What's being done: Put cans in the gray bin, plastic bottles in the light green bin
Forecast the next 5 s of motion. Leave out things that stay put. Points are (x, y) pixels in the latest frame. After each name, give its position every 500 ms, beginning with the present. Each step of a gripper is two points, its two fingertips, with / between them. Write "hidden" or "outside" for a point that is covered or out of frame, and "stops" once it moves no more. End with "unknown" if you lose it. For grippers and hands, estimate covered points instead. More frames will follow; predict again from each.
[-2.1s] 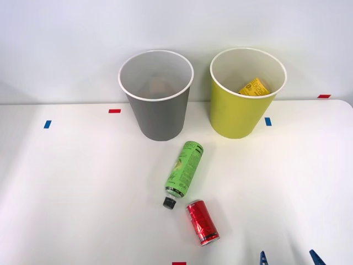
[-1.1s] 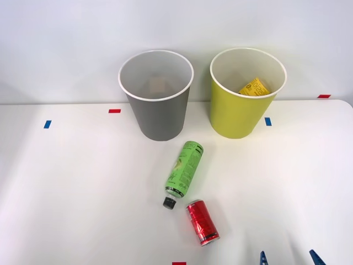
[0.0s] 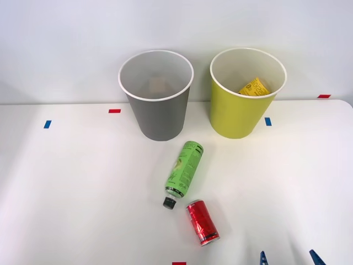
robot's right gripper: (265, 254)/(310, 253) (265, 254)/(310, 253) (265, 254)/(310, 253) (265, 254)/(310, 251) (257, 254)/(297, 241) (245, 260)/(283, 247) (225, 241)/(261, 229) (204, 236)/(240, 230) (199, 226)/(234, 220) (187, 222)/(222, 213) (185, 218)/(219, 209)

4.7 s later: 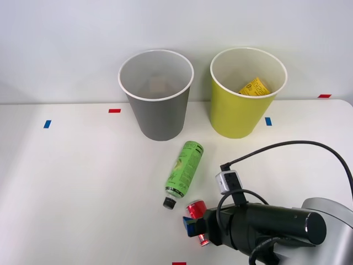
red soda can: (202, 222) (202, 222) (202, 222) (202, 222) (202, 222) (202, 222) (204, 222) (204, 223) (200, 215) (192, 191) (179, 160)
robot's right gripper: (186, 218)/(220, 210) (182, 217)/(216, 209) (183, 214)/(217, 207) (184, 215)/(217, 208) (186, 217)/(219, 210) (184, 218)/(218, 210) (184, 217)/(215, 209) (197, 213)/(202, 211) (192, 208)/(193, 208) (190, 181)/(191, 181) (167, 143)/(168, 142)

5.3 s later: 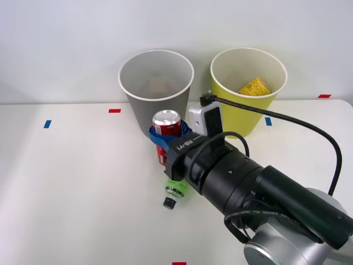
red soda can: (168, 139) (156, 88) (155, 47) (155, 55) (155, 62) (154, 67) hidden hidden hidden hidden hidden
robot's right gripper: (156, 117)/(157, 117) (146, 62)/(148, 62) (148, 30)/(149, 30) (149, 29)/(150, 29) (145, 35)/(150, 34) (119, 39)/(155, 29) (124, 38)/(167, 24) (178, 75)/(223, 59) (231, 121)/(276, 111) (252, 158)/(295, 151) (262, 187)/(304, 184)

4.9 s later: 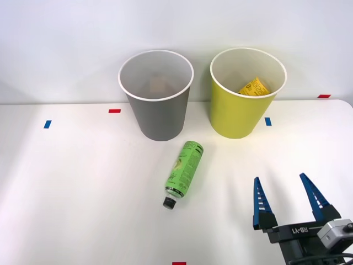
robot's right gripper: (260, 180)/(301, 177) (261, 186)/(303, 184) (253, 197)/(295, 192) (250, 233)/(294, 223) (240, 255)/(284, 245) stops

